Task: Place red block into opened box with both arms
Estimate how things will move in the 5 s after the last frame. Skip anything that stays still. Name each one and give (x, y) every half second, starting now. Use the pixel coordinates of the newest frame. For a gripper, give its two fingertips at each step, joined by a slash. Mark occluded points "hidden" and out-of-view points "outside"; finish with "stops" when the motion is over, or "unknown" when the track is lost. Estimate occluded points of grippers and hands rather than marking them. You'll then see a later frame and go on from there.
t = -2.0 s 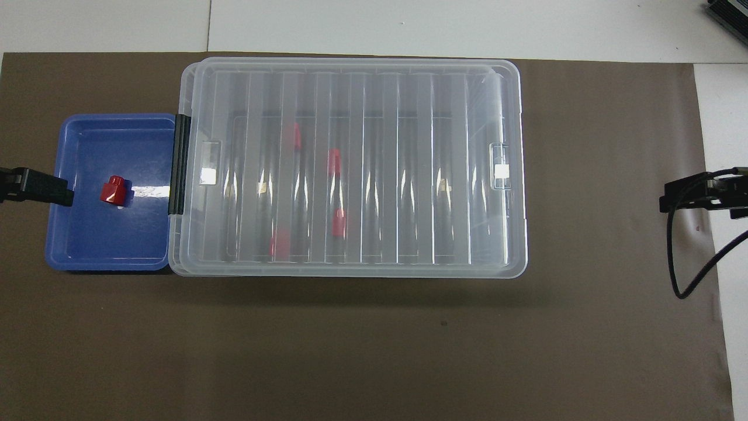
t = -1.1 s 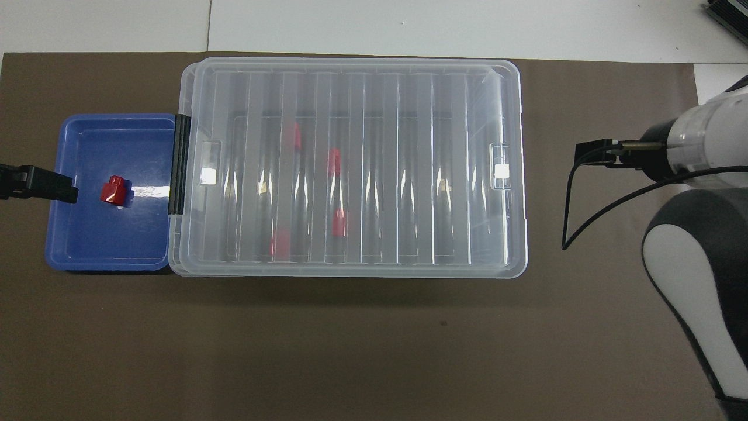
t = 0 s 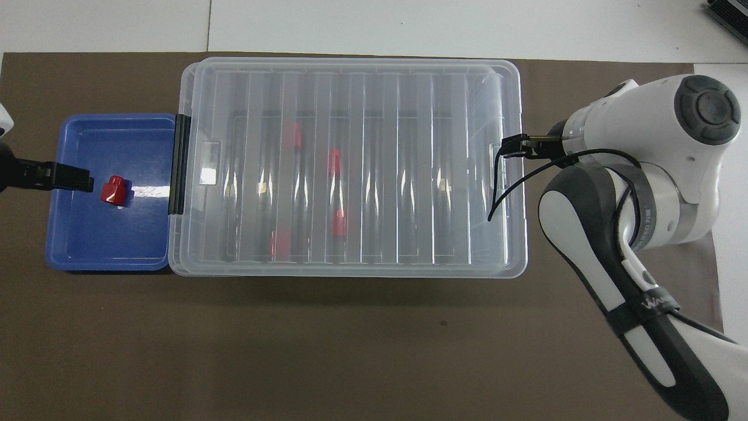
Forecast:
clear plastic lid: (354, 167) (367, 166) (396, 165) (412, 165) (428, 167) (442, 167) (455, 167) (462, 167) stops
red block: (113, 191) (113, 191) (113, 191) (113, 191) (113, 191) (113, 191) (113, 191) (108, 184) (115, 168) (151, 152) (216, 138)
robot's left gripper: (84, 183)/(23, 181) (102, 179)/(47, 179) (110, 177)/(60, 177) (136, 177)/(92, 175) (128, 181)/(85, 177) (129, 182)/(86, 177) (122, 181)/(100, 178) (118, 175)/(102, 173) (98, 146)/(81, 149) (156, 132)/(139, 140) (216, 119)/(201, 130)
robot's right gripper: (553, 155)/(508, 151) (573, 154)/(527, 149) (596, 152)/(549, 146) (613, 154)/(566, 148) (632, 156)/(584, 152) (646, 160)/(597, 156) (662, 166)/(612, 161) (672, 168)/(621, 162) (675, 166)/(624, 161) (700, 174)/(643, 167) (742, 214)/(678, 202)

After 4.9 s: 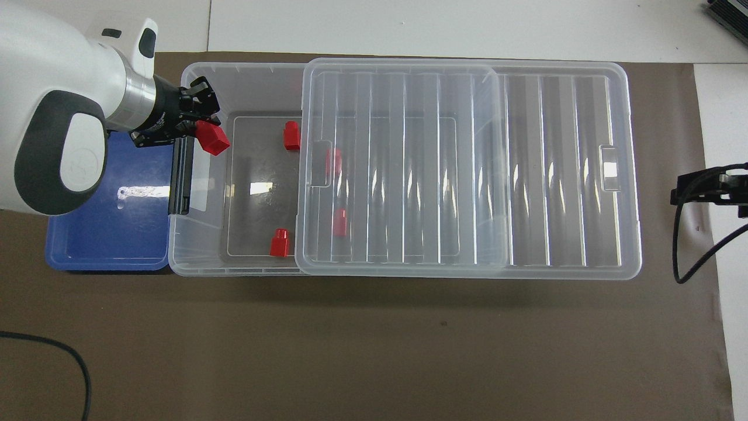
red block: (212, 137) (234, 145) (249, 156) (267, 168) (272, 172) stops
robot's left gripper: (211, 118)/(195, 129) (247, 132)/(232, 141) (255, 141)/(239, 148) (277, 151)/(263, 155) (275, 158)/(261, 162) (281, 158)/(252, 166) (271, 157)/(230, 170) (253, 155)/(212, 177) (173, 159)/(113, 175) (67, 177)/outside (78, 180)/(10, 188)
robot's right gripper: (739, 210)/(676, 198) (733, 215)/(670, 204) (733, 215)/(669, 204) (732, 215)/(669, 204) (729, 212)/(665, 203) (724, 212)/(661, 204) (720, 212)/(657, 205) (720, 212)/(657, 205) (720, 212)/(657, 205) (714, 211)/(661, 206) (690, 187)/(687, 187)

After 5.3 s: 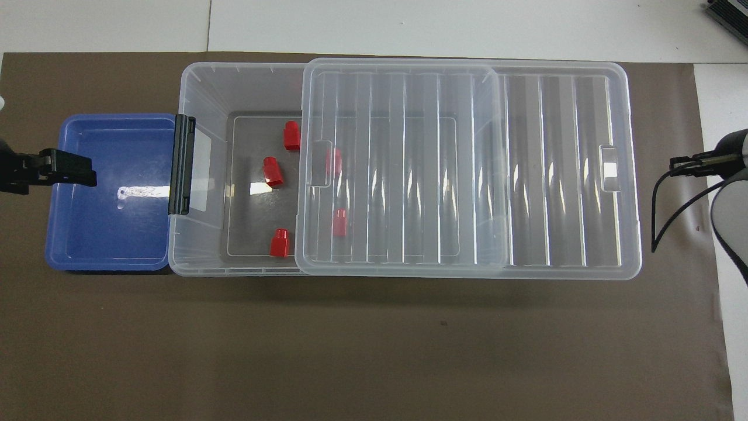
clear plastic lid: (467, 167) (467, 167) (460, 167) (419, 166) (382, 166) (363, 166) (355, 167) stops
robot's left gripper: (85, 177)/(20, 185) (97, 177)/(34, 185) (101, 178)/(37, 185) (100, 177)/(35, 183) stops
robot's right gripper: (676, 170)/(676, 170) (643, 160)/(642, 160) (617, 156)/(617, 156) (587, 155)/(586, 155) (549, 158)/(549, 158) (533, 160)/(532, 160) (524, 163)/(524, 163) (522, 164)/(521, 164) (521, 166)/(520, 166) (601, 162)/(563, 164) (713, 181)/(651, 176)

